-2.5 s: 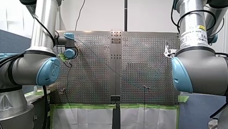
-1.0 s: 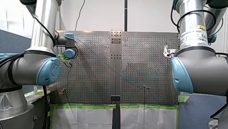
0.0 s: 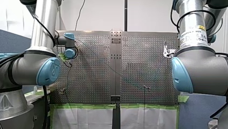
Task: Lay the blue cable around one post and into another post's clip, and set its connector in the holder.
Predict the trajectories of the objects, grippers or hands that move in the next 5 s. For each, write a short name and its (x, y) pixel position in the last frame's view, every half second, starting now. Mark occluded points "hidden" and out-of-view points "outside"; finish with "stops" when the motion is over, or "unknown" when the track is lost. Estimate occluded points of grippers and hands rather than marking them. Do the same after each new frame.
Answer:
robot's left gripper: (75, 48) (75, 48) (75, 50) (74, 50) (73, 47) (72, 48) (71, 50) (68, 46) (67, 39) (67, 30) (72, 31)

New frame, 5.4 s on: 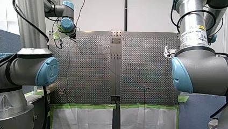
robot's left gripper: (73, 35) (73, 36) (72, 39) (72, 41) (71, 40) (70, 40) (70, 40) stops

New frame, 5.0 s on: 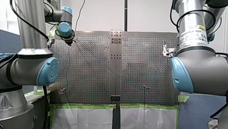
robot's left gripper: (70, 42) (70, 42) (70, 44) (74, 48) (83, 58) (86, 67) (91, 73) (95, 78) (102, 77) (104, 73) (101, 71)

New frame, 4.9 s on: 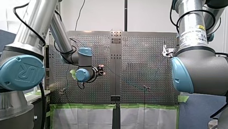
robot's left gripper: (102, 71) (99, 71) (99, 71) (98, 72) (97, 73) stops

